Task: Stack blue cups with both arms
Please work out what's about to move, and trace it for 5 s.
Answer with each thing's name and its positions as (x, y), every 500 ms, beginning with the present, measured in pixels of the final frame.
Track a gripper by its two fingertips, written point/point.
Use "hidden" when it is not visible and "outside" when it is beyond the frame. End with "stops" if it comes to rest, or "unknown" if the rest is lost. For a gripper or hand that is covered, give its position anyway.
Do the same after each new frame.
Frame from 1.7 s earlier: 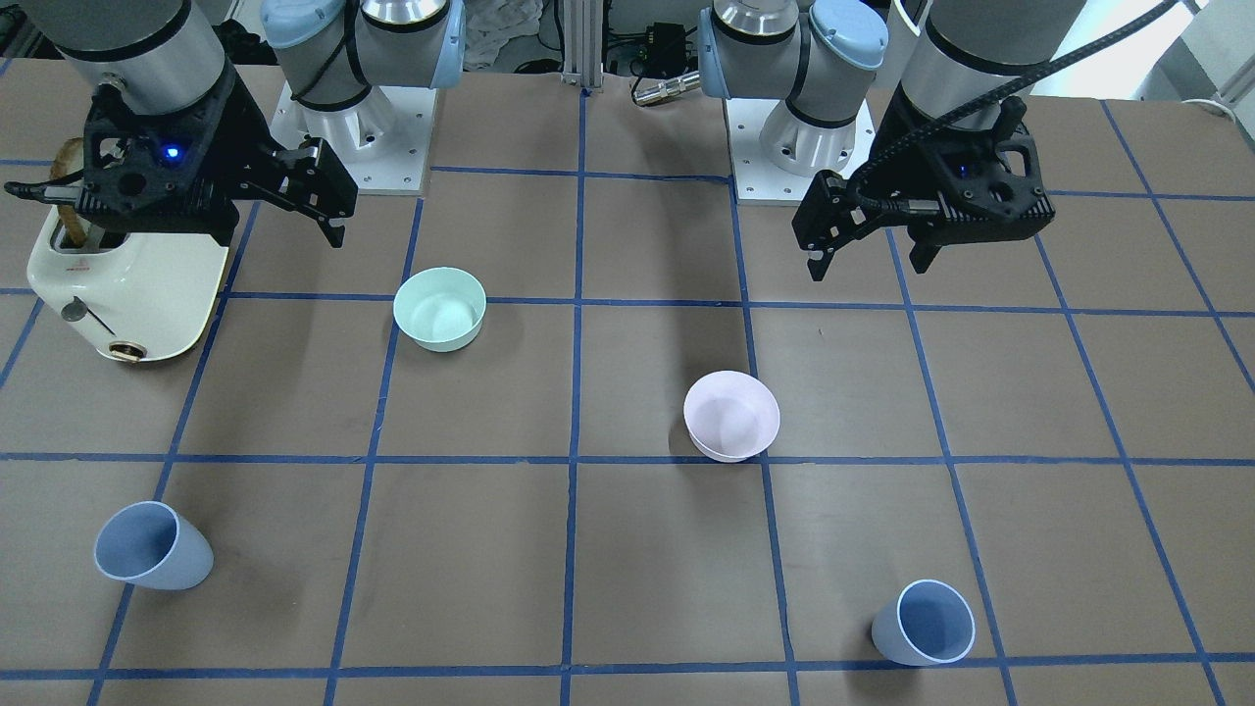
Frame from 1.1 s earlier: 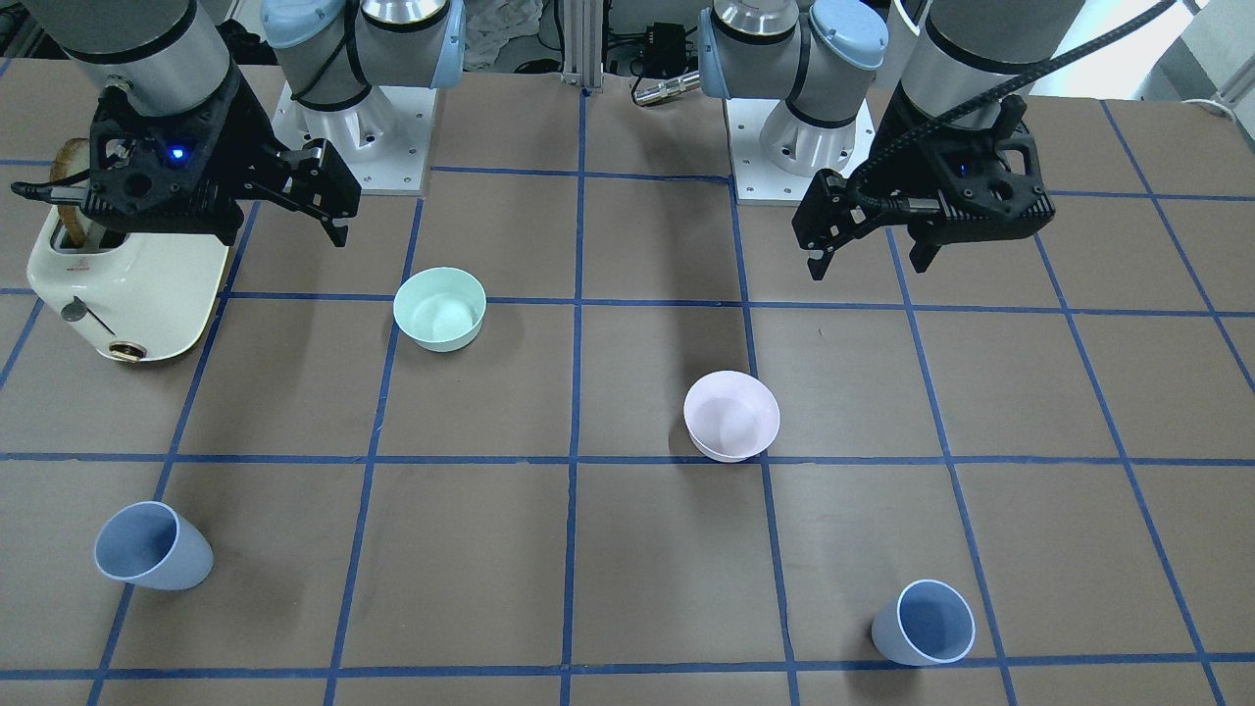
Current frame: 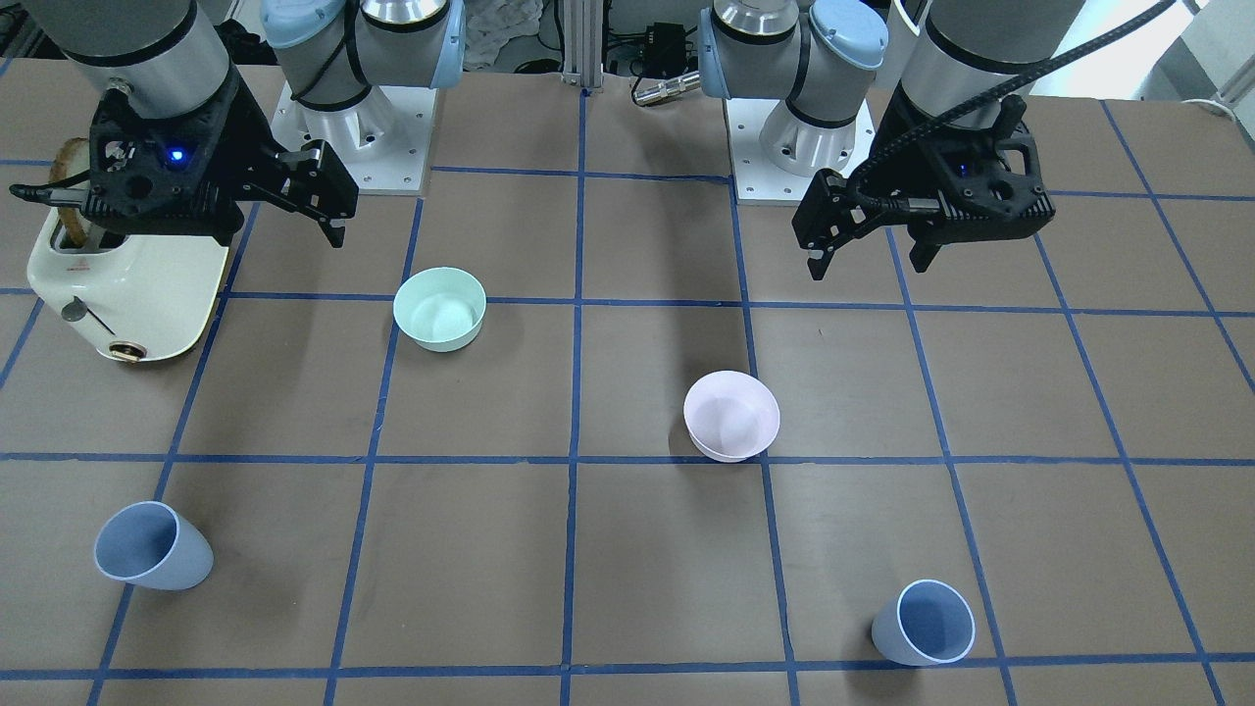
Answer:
blue cup: (924, 624) (924, 624) (924, 624) (924, 624) (924, 624) (924, 624) (924, 624) (924, 624) (919, 627) (845, 607) (672, 550)
robot's left gripper: (909, 269)/(816, 275) (909, 268)/(816, 275) (909, 268)/(816, 275) (909, 317)/(815, 322) (923, 497)/(826, 496) (940, 627)/(848, 621) (928, 631)/(845, 626) (920, 628)/(855, 624) (892, 631)/(884, 630) (835, 624)/(830, 624) (640, 567)/(636, 568)
robot's right gripper: (337, 240)/(235, 239) (336, 239)/(234, 238) (338, 241)/(237, 239) (336, 240)/(235, 238) (333, 244)/(231, 242) (300, 267)/(198, 267) (169, 422)/(60, 436) (100, 536)/outside (127, 560)/(32, 576) (144, 557)/(66, 572) (132, 536)/(123, 538)

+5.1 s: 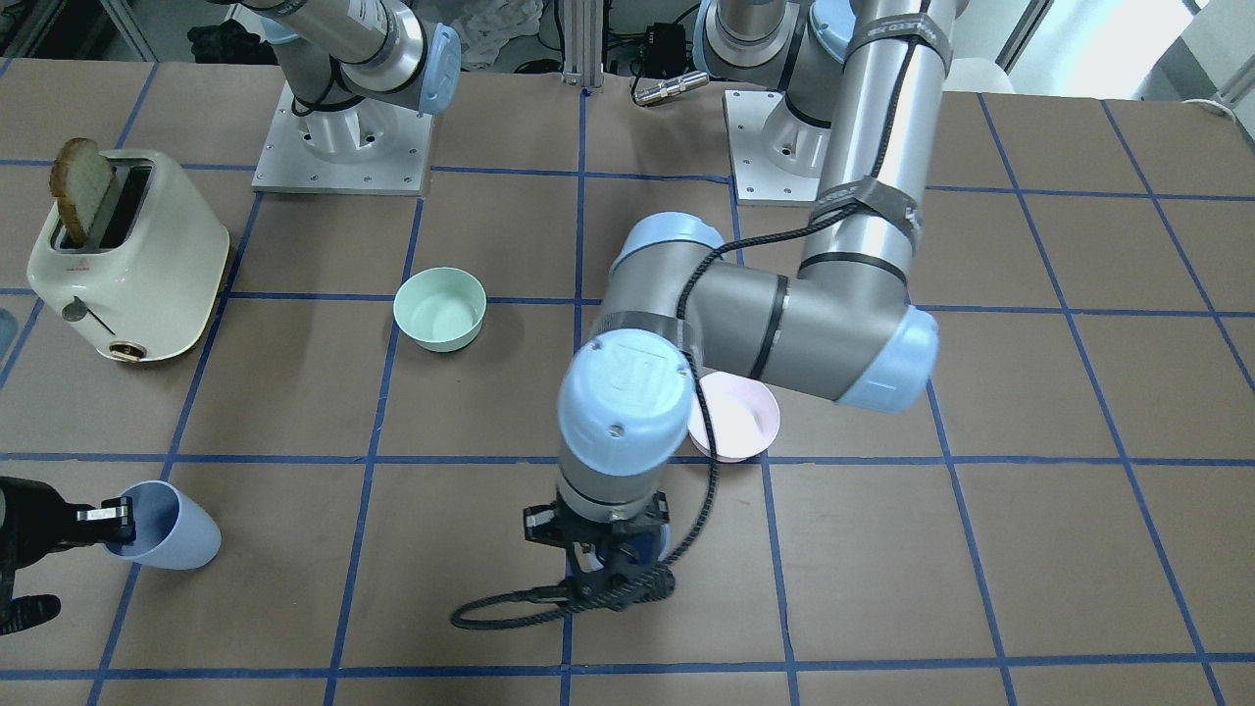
blue cup: (165, 526) (155, 517) (147, 509) (184, 487) (256, 459) (384, 420) (511, 381) (562, 374) (567, 384) (572, 395) (574, 404)
blue cup: (627, 535) (599, 486) (573, 439) stops
robot's left gripper: (596, 544)/(592, 544) (529, 469)/(525, 469) (542, 449)/(539, 450) (558, 445)/(528, 448) (626, 394)/(536, 401) (745, 306)/(645, 300) (833, 253)/(739, 247) (887, 270)/(791, 259) (898, 280)/(800, 272) (896, 287)/(800, 282) (893, 287)/(797, 283)
robot's right gripper: (128, 531)/(124, 532) (100, 523)/(95, 524) (106, 516)/(101, 517) (138, 498)/(133, 500) (204, 463)/(199, 464) (341, 412)/(336, 413) (481, 365)/(476, 366) (540, 380)/(536, 381) (542, 391)/(538, 391) (540, 393)/(535, 394) (540, 396)/(525, 397)

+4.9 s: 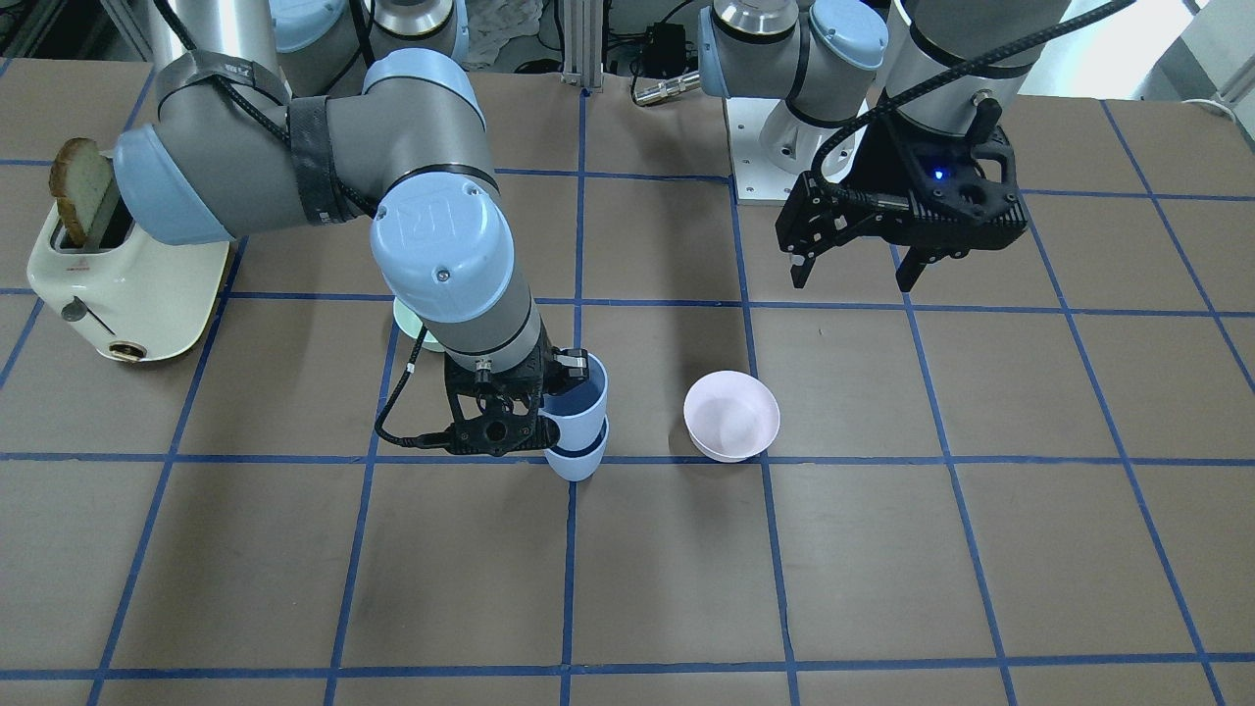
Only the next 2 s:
robot's right gripper: (537, 395)/(531, 396) (560, 395)/(498, 400) (478, 404)/(384, 406) (367, 333)/(265, 339) (347, 264)/(247, 267)

